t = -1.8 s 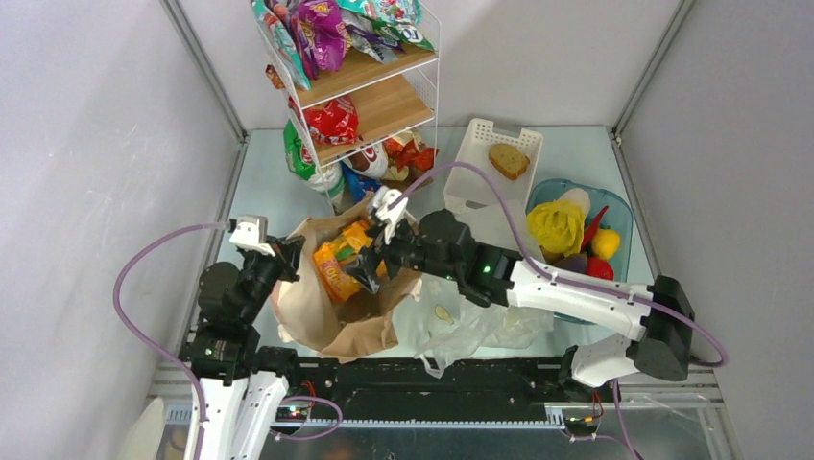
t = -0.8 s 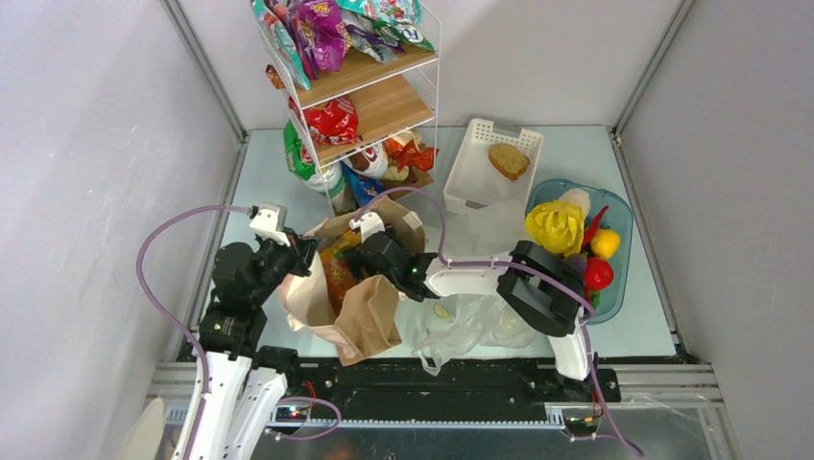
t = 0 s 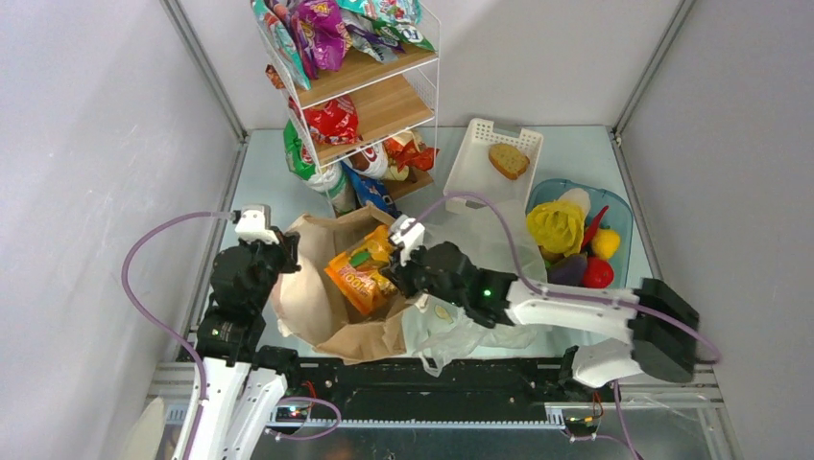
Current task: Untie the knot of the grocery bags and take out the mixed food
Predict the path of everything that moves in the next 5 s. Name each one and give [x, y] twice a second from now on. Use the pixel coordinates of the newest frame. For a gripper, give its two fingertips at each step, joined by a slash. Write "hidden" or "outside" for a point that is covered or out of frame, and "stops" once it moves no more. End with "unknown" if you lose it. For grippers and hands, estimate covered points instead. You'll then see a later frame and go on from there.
orange snack packet: [364, 269] [378, 259] [408, 155] [407, 63] [395, 4] [384, 7] [379, 9] [397, 61] [421, 125] [405, 119] [386, 106]
brown paper bag: [345, 285] [348, 275] [351, 269] stops
robot's right gripper: [382, 267]/[382, 267] [404, 261]/[404, 260] [423, 154]/[423, 154] [433, 16]/[433, 16] outside outside outside [449, 59]/[449, 59] [434, 132]/[434, 132] [418, 117]/[418, 117] [398, 101]/[398, 101]

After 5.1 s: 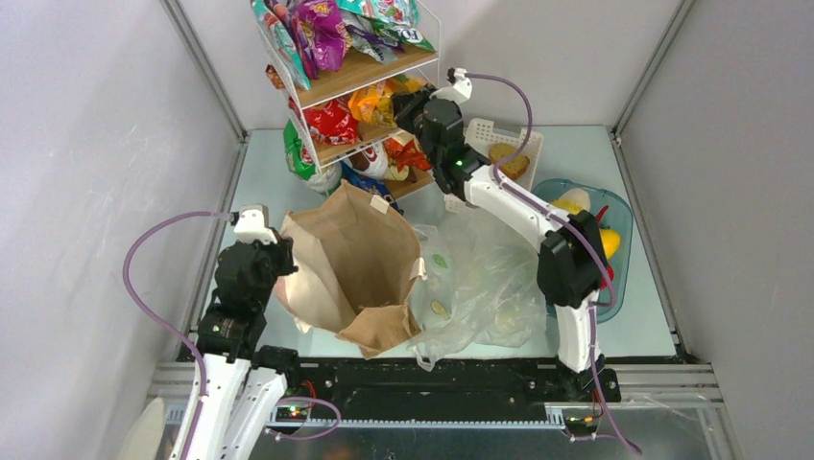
translucent plastic grocery bag: [477, 282] [477, 282] [477, 282] [477, 282] [477, 282] [474, 282] [461, 272] [450, 252] [451, 254] [452, 253] [454, 248]
robot's right gripper: [396, 95]/[396, 95] [382, 77]/[387, 80] [382, 94]/[400, 102] [396, 106]/[425, 114] [483, 173]/[519, 178] [514, 284]/[548, 290] [490, 275]/[490, 275] [458, 242]/[476, 242] [451, 252]/[484, 251] [453, 249]/[471, 251] [472, 256]/[472, 256]

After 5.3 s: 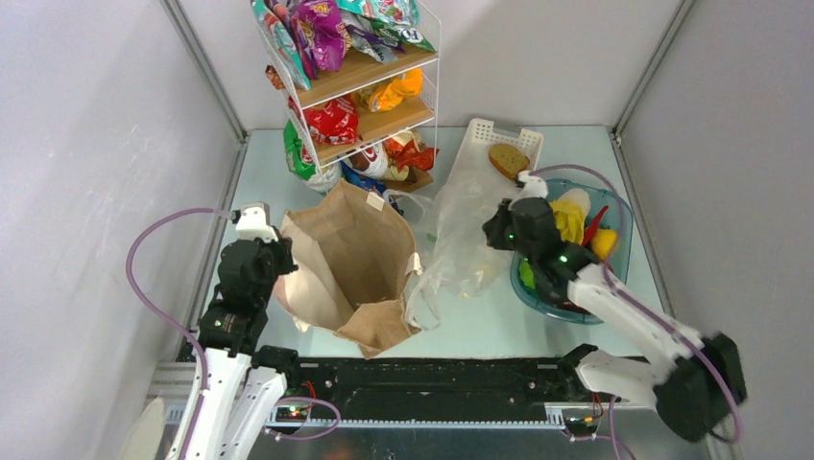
brown paper bag: [351, 268] [354, 266] [384, 268] [400, 270] [401, 272] [396, 272] [394, 268] [394, 267] stops
translucent plastic grocery bag: [462, 240] [507, 204] [472, 193] [411, 232] [396, 249] [386, 248] [389, 241] [388, 236] [381, 238] [375, 243] [373, 251]
robot's left gripper: [287, 239]/[288, 239] [297, 237]/[298, 237] [353, 224]/[353, 224] [375, 216]/[375, 216] [363, 221]/[364, 221] [354, 221]/[355, 222] [346, 216]/[346, 216] [333, 213]/[353, 217] [293, 189]/[332, 198] [304, 217]/[339, 219] [286, 223]/[324, 223]
robot's right gripper: [485, 226]/[485, 226] [540, 196]/[540, 196] [517, 171]/[517, 171] [413, 242]/[413, 242] [404, 301]/[404, 301] [393, 304]/[407, 293] [408, 286]/[437, 263] [414, 282]/[433, 265] [411, 289]/[436, 264] [409, 246]/[436, 216] [364, 224]/[375, 213]

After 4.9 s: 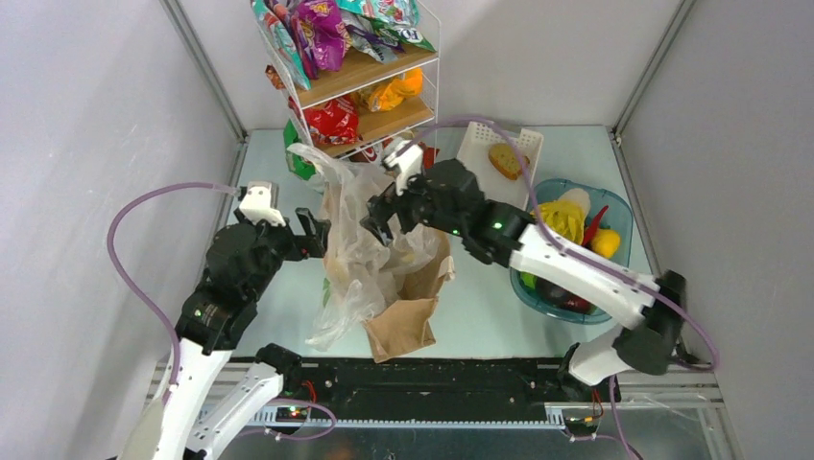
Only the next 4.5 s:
translucent plastic grocery bag: [369, 247] [383, 262] [379, 260] [378, 260] [378, 260] [375, 259] [376, 259] [384, 260] stops
robot's left gripper: [289, 220]/[328, 221] [293, 226]/[326, 225] [323, 236]/[329, 236] [329, 236]/[329, 236] [329, 236]/[329, 236] [329, 237]/[329, 237] [307, 232]/[341, 236] [297, 226]/[334, 232] [263, 226]/[304, 221] [233, 232]/[274, 218]
robot's right gripper: [362, 221]/[390, 192] [388, 259]/[388, 259] [384, 241]/[413, 222] [408, 251]/[438, 225] [395, 258]/[397, 257] [397, 280]/[397, 280] [399, 269]/[427, 245] [428, 253]/[457, 233] [480, 214]/[513, 213] [547, 210]/[586, 221]

